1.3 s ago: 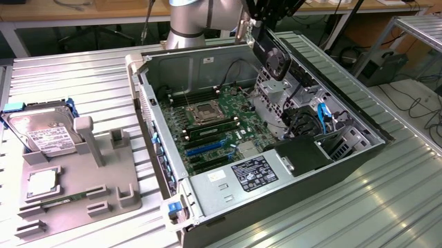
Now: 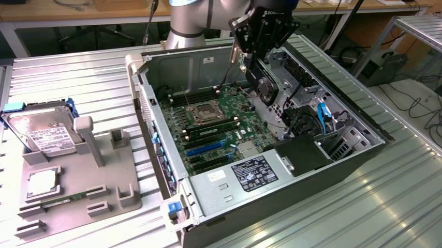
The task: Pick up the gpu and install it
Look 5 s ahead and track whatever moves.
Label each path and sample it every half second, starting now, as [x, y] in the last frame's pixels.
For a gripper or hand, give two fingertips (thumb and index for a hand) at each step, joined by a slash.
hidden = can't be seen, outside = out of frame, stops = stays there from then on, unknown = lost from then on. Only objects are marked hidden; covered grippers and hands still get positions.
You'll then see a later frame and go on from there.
black graphics card: [259, 77] [258, 78] [257, 79] [256, 80] [255, 82] [258, 142] [180, 161] [120, 161] stops
human hand: outside outside outside outside [258, 94]/[276, 93] [245, 145]/[275, 132] [229, 152]/[263, 136] [220, 144]/[254, 128] outside outside outside

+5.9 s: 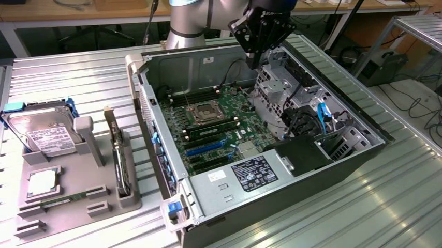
gripper: [252, 66]/[251, 66] [245, 67]/[245, 67] [234, 71]/[234, 71] [222, 74]/[222, 74] [214, 75]/[213, 75] [206, 77]/[206, 77] [200, 78]/[199, 78] [193, 79]/[193, 79] [188, 80]/[188, 80] stops

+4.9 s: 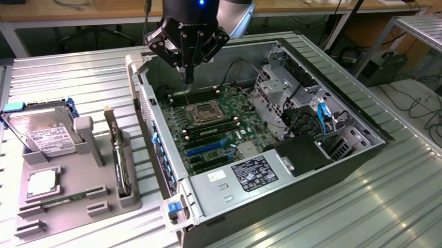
gripper: [188, 80]/[187, 80] [188, 80]/[187, 80] [186, 81]/[186, 81] [184, 81]/[184, 81] [174, 83]/[174, 83] [165, 84]/[165, 84] [149, 88]/[149, 88] [142, 101]/[142, 101] [142, 106]/[142, 106] [141, 110]/[141, 110] [140, 111]/[139, 112]

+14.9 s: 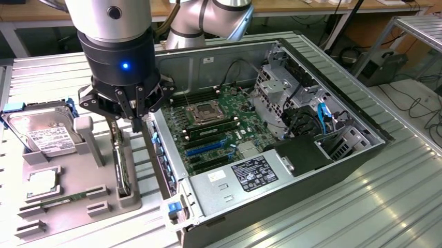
gripper: [139, 128]/[139, 128] [139, 129]/[139, 129] [139, 129]/[139, 129] [139, 130]/[139, 130] [139, 130]/[139, 130] [140, 131]/[139, 131] [140, 132]/[140, 132] [140, 132]/[140, 132] [140, 132]/[140, 132] [145, 131]/[135, 133] [150, 130]/[129, 134]

